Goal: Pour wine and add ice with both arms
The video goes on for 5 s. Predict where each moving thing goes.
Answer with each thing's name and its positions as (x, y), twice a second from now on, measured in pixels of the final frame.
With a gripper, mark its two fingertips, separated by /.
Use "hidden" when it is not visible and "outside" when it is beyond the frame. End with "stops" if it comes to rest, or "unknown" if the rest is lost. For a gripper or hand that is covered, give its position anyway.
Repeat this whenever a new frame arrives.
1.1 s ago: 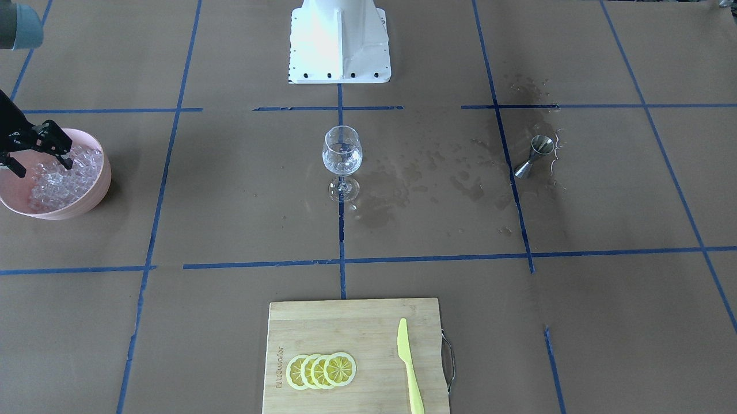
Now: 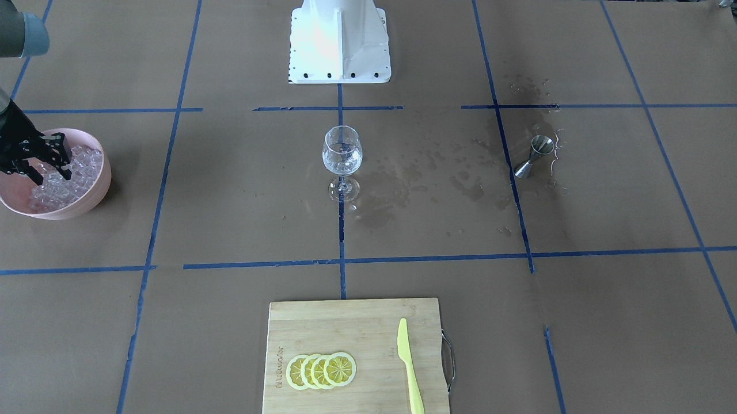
clear ice cube: (58, 177) (58, 177) (69, 162) (129, 159) (201, 159) (262, 151) (314, 138) (334, 132) (338, 130) (342, 128) (342, 141)
robot's right gripper: (66, 176)/(38, 181) (63, 177)/(52, 179) (74, 163)/(63, 166) (115, 166)/(104, 171) (205, 167)/(194, 170) (274, 149)/(263, 151) (327, 139)/(316, 141) (347, 132)/(336, 133) (350, 130)/(339, 130) (349, 132)/(338, 132) (347, 134)/(336, 135)

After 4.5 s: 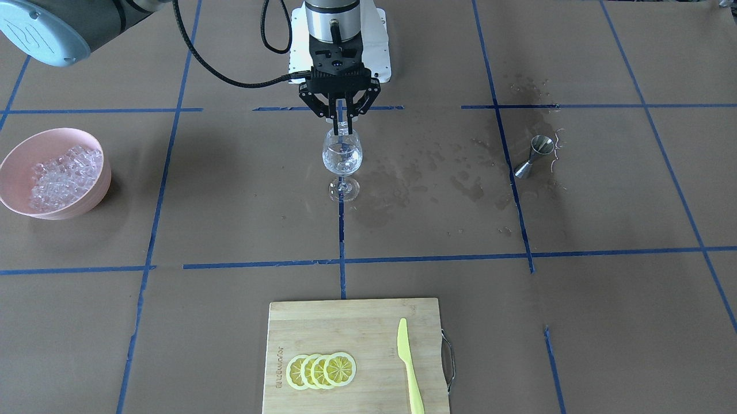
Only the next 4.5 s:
clear ice cube: (342, 128) (342, 143) (342, 156) stops
robot's right gripper: (348, 132)/(338, 133) (347, 135)/(335, 135) (357, 132)/(323, 134) (333, 138)/(286, 143) (239, 155)/(184, 165) (97, 173)/(38, 191) outside outside outside outside

